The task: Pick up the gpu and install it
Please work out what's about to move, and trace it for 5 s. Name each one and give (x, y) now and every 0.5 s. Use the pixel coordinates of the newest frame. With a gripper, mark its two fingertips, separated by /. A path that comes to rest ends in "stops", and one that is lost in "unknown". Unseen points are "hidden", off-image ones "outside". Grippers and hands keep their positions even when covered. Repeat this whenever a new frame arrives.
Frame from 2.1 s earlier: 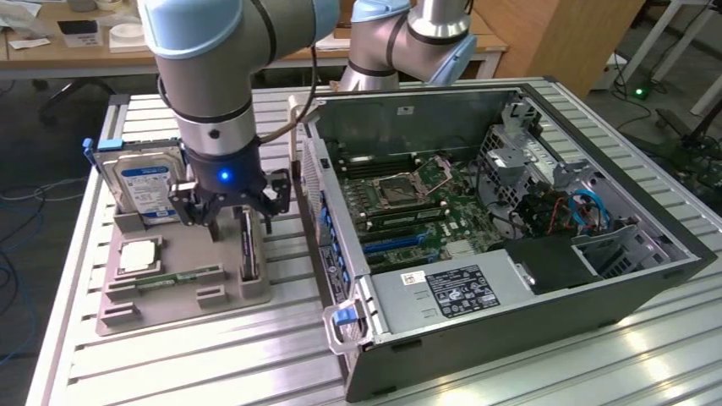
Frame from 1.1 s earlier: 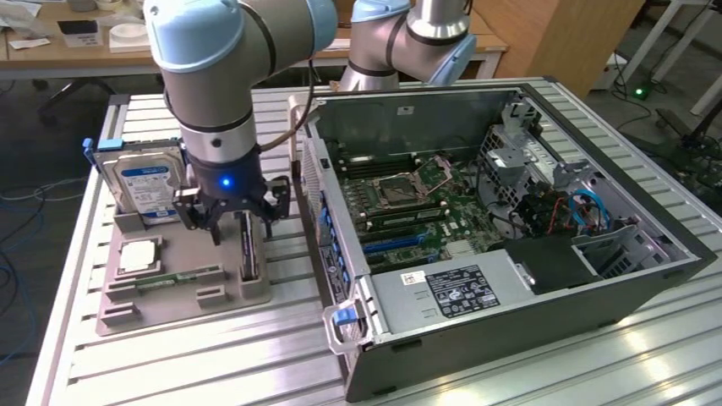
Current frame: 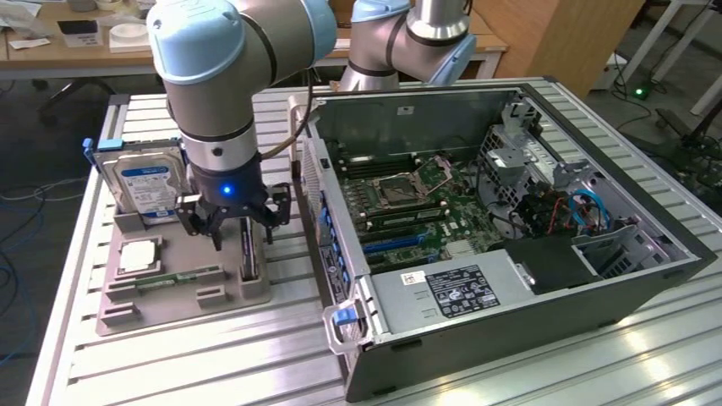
gripper: (267, 241)/(221, 246) (267, 241)/(221, 246) (263, 243)/(226, 247) (263, 243)/(226, 247) (260, 243)/(229, 247) (255, 245)/(234, 247) (256, 245)/(235, 247) stops

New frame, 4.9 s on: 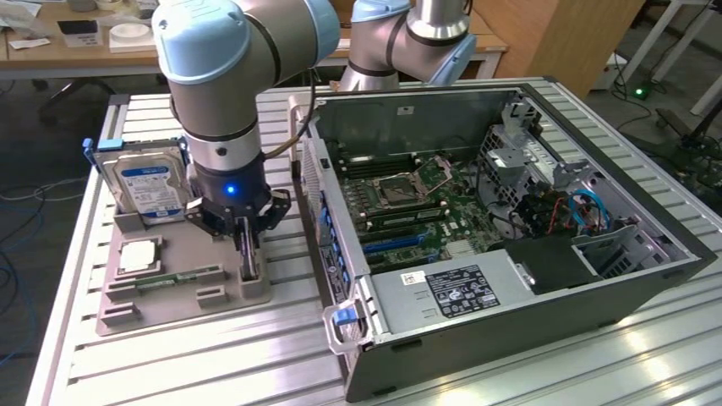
graphics card: (247, 241) (247, 240) (247, 240) (247, 240) (246, 237) (245, 234) (244, 228) (240, 217) (238, 204) (236, 192) (233, 179)
gripper: (255, 245)/(240, 247) (254, 245)/(241, 247) (254, 245)/(241, 247) (254, 245)/(241, 247) (254, 245)/(241, 247) (254, 242)/(240, 244) (252, 234)/(239, 235) (251, 223)/(236, 225) (249, 213)/(234, 214) (247, 201)/(232, 202) (245, 189)/(229, 190)

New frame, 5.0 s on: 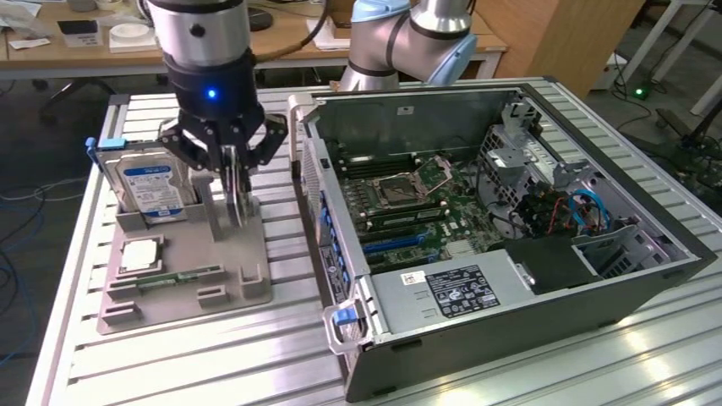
graphics card: (233, 179) (231, 165) (228, 151) (226, 139) (224, 127) (223, 117) (227, 117) (232, 116) (236, 115) (240, 115) (249, 115)
gripper: (245, 189)/(229, 190) (243, 176)/(227, 177) (241, 162)/(224, 163) (239, 146)/(221, 147) (236, 131)/(218, 132) (236, 129)/(218, 130) (242, 128)/(224, 129) (245, 128)/(227, 129) (248, 128)/(229, 129) (252, 128)/(234, 128) (258, 127)/(240, 128)

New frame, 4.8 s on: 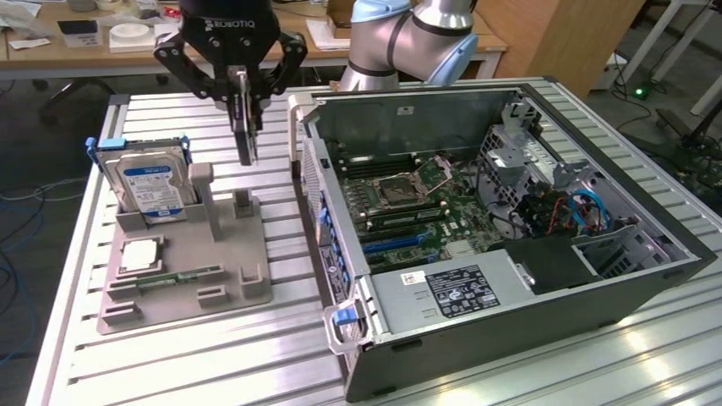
graphics card: (244, 115) (256, 114) (274, 113) (296, 112) (309, 111) (321, 110) (334, 110) (344, 109) (353, 109) (362, 108) (371, 108)
gripper: (255, 127)/(238, 128) (263, 126)/(245, 127) (279, 125)/(261, 126) (303, 123)/(286, 124) (313, 123)/(297, 124) (324, 122)/(307, 123) (335, 121)/(319, 122) (345, 121)/(329, 121) (354, 120)/(338, 121) (362, 119)/(346, 120) (370, 119)/(355, 119)

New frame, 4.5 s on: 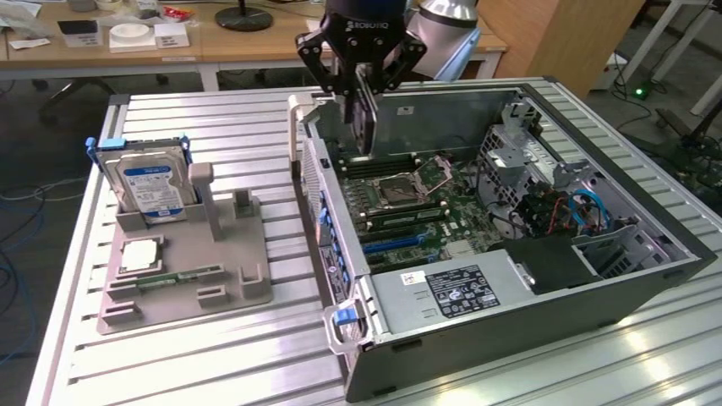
graphics card: (362, 108) (371, 108) (379, 107) (388, 107) (396, 106) (404, 106) (413, 106) (421, 105) (430, 105) (440, 104) (451, 104)
gripper: (362, 119)/(346, 120) (370, 119)/(355, 119) (378, 118)/(363, 119) (386, 117)/(371, 118) (392, 117)/(377, 118) (399, 116)/(385, 117) (409, 116)/(395, 116) (414, 115)/(400, 116) (423, 115)/(409, 116) (432, 114)/(418, 115) (443, 114)/(430, 114)

